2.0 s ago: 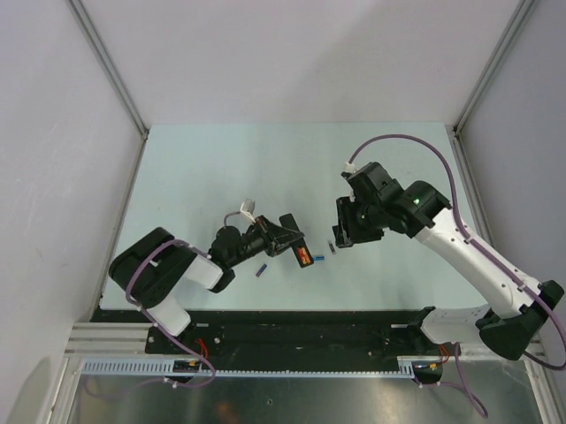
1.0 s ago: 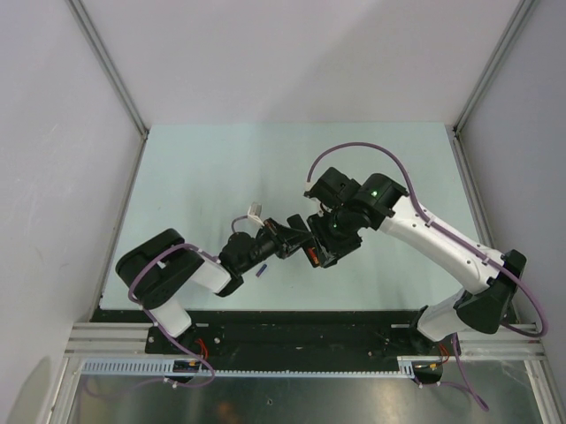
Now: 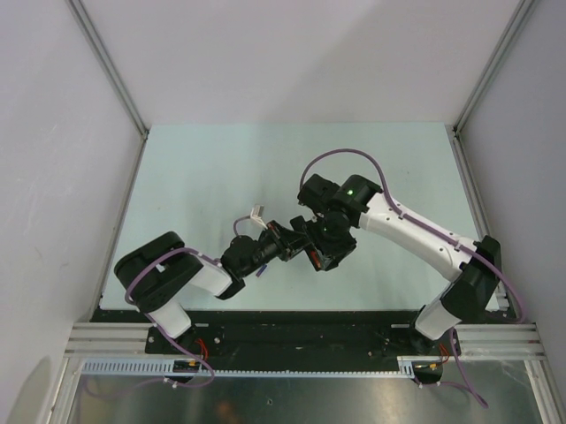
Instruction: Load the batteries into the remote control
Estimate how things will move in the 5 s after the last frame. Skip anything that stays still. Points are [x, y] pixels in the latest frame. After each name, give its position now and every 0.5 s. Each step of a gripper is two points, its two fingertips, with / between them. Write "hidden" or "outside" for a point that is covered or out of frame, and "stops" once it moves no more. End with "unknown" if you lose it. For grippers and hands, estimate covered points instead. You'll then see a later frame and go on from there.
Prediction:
robot's right gripper: [325, 266]/[336, 261] [325, 267]/[336, 262] [323, 269]/[334, 263] [321, 268]/[332, 263] [320, 267]/[330, 262] stops

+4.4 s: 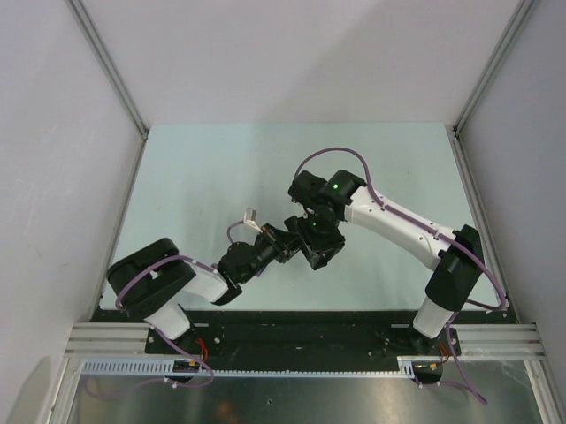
black remote control: [302, 243] [304, 244] [304, 245] [305, 246] [306, 246] [298, 244] [286, 251] [281, 254] stops
orange battery: hidden hidden hidden [316, 261] [316, 261] [309, 258] [296, 265] [293, 269] stops
robot's left gripper: [310, 236]/[311, 234] [311, 238]/[312, 236] [311, 238]/[312, 236] [312, 239]/[313, 238] [313, 239]/[313, 238] [303, 234]/[303, 232] [289, 245]/[290, 243] stops
robot's right gripper: [314, 264]/[325, 260] [316, 267]/[327, 262] [316, 267]/[327, 262] [320, 265]/[326, 262] [326, 264]/[326, 264] [350, 250]/[350, 250] [372, 239]/[372, 239] [367, 232]/[368, 231] [354, 232]/[364, 227] [366, 233]/[376, 233] [354, 228]/[367, 228]

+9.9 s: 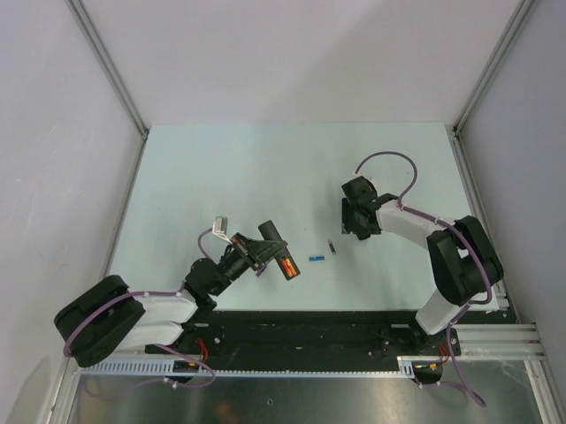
robot's right gripper: [349, 231]/[367, 231] [351, 230]/[373, 228] [347, 204]/[377, 204] [337, 216]/[364, 213] [338, 232]/[365, 224] [342, 234]/[369, 227] [341, 235]/[368, 228] [340, 236]/[366, 229] [338, 230]/[365, 224] [337, 234]/[364, 228] [338, 235]/[365, 229]

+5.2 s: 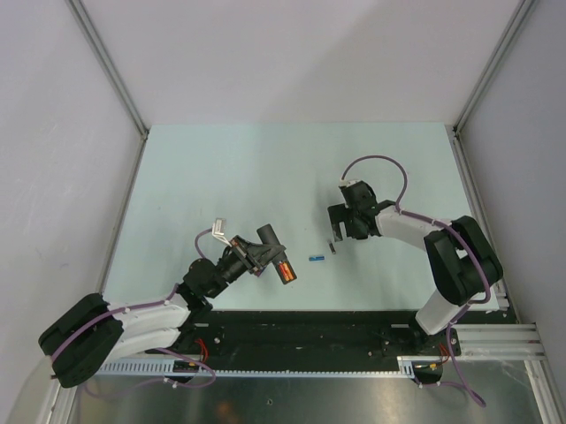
black remote control: [277, 254] [277, 254] [277, 254] [277, 254] [277, 255] [278, 255] [277, 254] [277, 254] [277, 254] [279, 255] [295, 242]
orange battery: [287, 270] [287, 270] [287, 270] [287, 270] [288, 271] [288, 272] [287, 271] [287, 271] [287, 271] [290, 271] [306, 257]
black battery cover: [359, 231] [359, 230] [355, 233] [347, 240] hidden hidden hidden [347, 241] [346, 241] [351, 248] [345, 252]
robot's left gripper: [283, 246]/[283, 246] [283, 246]/[283, 246] [283, 246]/[283, 246] [283, 246]/[283, 246] [284, 248]/[284, 247] [284, 248]/[285, 247] [283, 247]/[284, 246] [283, 247]/[284, 246] [283, 247]/[284, 246] [285, 249]/[285, 248] [302, 233]/[303, 232]
robot's right gripper: [339, 236]/[365, 230] [343, 235]/[366, 230] [359, 231]/[359, 231] [339, 241]/[342, 242] [348, 237]/[363, 241] [343, 246]/[360, 247] [340, 244]/[358, 244] [339, 241]/[354, 241] [341, 241]/[352, 240] [349, 248]/[360, 246] [339, 252]/[351, 249]

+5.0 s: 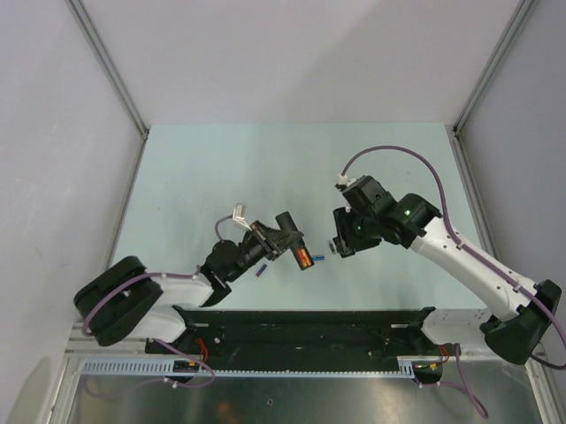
black remote control: [294, 241] [304, 247] stops
black battery cover: [346, 250] [335, 268] [329, 267] [323, 264] [318, 262] stops
robot's left gripper: [301, 234]/[301, 233] [310, 240]/[311, 239] stops
robot's right gripper: [341, 249]/[352, 246] [329, 268]/[340, 263] [320, 267]/[331, 262] [317, 266]/[327, 261] stops

